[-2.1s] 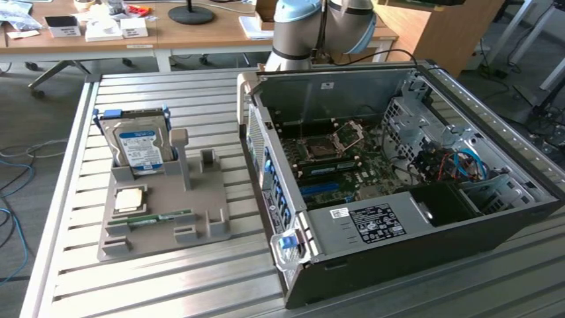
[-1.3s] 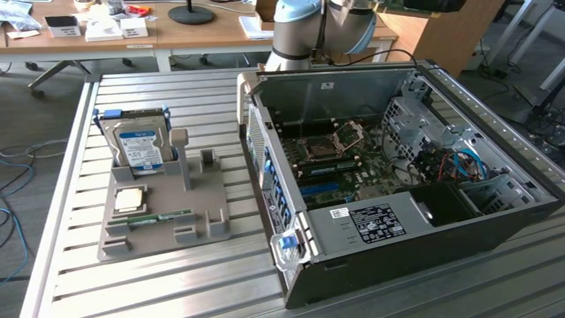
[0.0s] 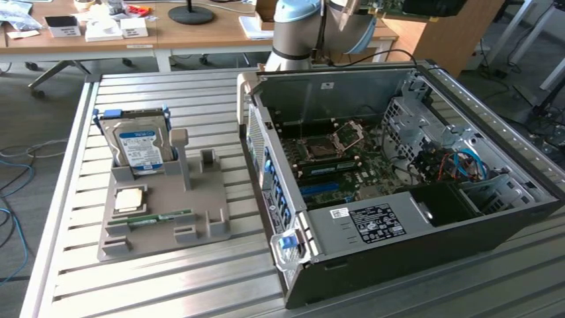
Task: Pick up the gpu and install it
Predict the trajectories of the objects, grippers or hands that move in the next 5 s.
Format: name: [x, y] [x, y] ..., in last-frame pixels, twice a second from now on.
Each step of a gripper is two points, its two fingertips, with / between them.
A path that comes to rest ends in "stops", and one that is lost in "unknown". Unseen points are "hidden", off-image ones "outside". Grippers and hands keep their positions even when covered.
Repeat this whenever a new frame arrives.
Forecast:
graphics card with black cooler: [408, 3] [406, 5] [404, 8] [402, 12] [400, 19] [397, 25] [394, 32] [391, 39] [389, 44] [387, 48] [386, 53]
gripper: outside outside [417, 0]/[424, 6] [414, 8]/[421, 14] [411, 15]/[418, 21] [408, 22]/[415, 28] [406, 29]/[412, 35] [403, 35]/[410, 42] [402, 37]/[409, 44] [400, 42]/[406, 49] [398, 49]/[404, 55]

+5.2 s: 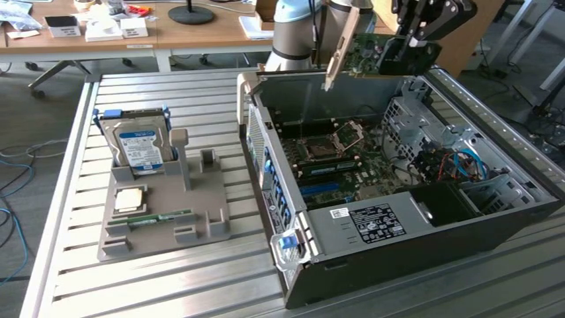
graphics card with black cooler: [385, 55] [382, 61] [380, 66] [377, 72] [375, 77] [373, 82] [371, 87] [370, 89] [368, 91] [367, 94] [366, 98]
gripper: [397, 51]/[403, 58] [394, 57]/[400, 64] [392, 63]/[398, 69] [390, 68]/[395, 75] [388, 74]/[393, 80] [386, 78]/[391, 85] [384, 83]/[389, 90] [383, 86]/[388, 93] [382, 87]/[388, 94] [381, 90]/[386, 97] [380, 94]/[385, 101]

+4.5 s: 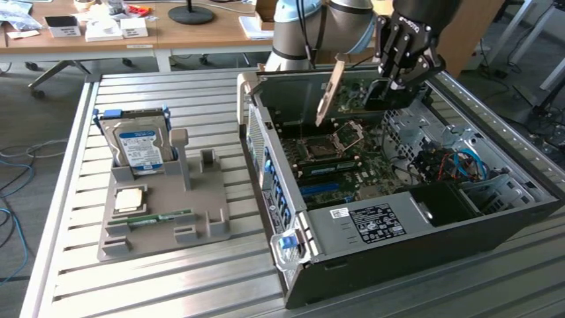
graphics card with black cooler: [367, 94] [366, 98] [365, 102] [363, 105] [363, 109] [362, 112] [361, 115] [360, 118] [359, 121] [357, 124] [356, 127]
gripper: [381, 90]/[386, 97] [380, 94]/[385, 101] [378, 97]/[383, 104] [377, 101]/[382, 108] [376, 104]/[381, 111] [375, 104]/[381, 111] [374, 108]/[379, 115] [372, 113]/[377, 120] [371, 117]/[376, 124] [370, 120]/[375, 127] [370, 122]/[374, 129]

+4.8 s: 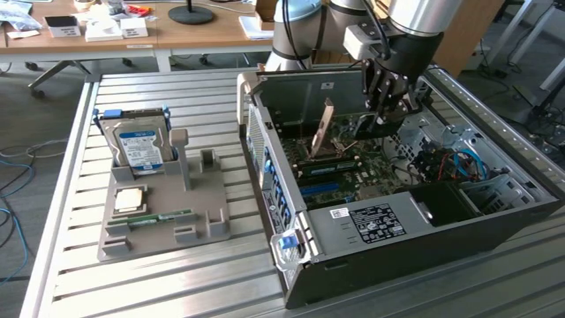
graphics card with black cooler: [357, 126] [356, 128] [356, 130] [355, 131] [353, 133] [352, 135] [349, 138] [346, 142] [343, 146] [341, 148] [339, 151]
gripper: [369, 121]/[374, 128] [370, 123]/[375, 130] [370, 125]/[375, 132] [370, 127]/[374, 134] [369, 129]/[373, 136] [367, 131]/[372, 137] [365, 133]/[370, 140] [362, 137]/[367, 144] [360, 141]/[364, 148] [357, 144]/[362, 151] [355, 148]/[360, 154]

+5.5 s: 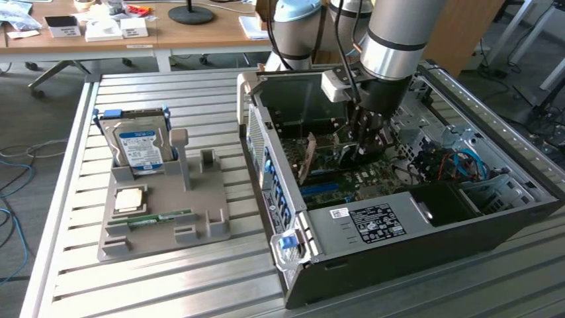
graphics card with black cooler: [337, 155] [337, 156] [336, 157] [335, 158] [335, 159] [334, 160] [334, 161] [333, 163] stops
gripper: [354, 151]/[358, 157] [353, 151]/[358, 157] [352, 151]/[356, 158] [349, 153]/[353, 160] [347, 157]/[351, 163] [346, 158]/[350, 165] [344, 159]/[348, 165] [343, 160]/[347, 167] [342, 161]/[345, 168] stops

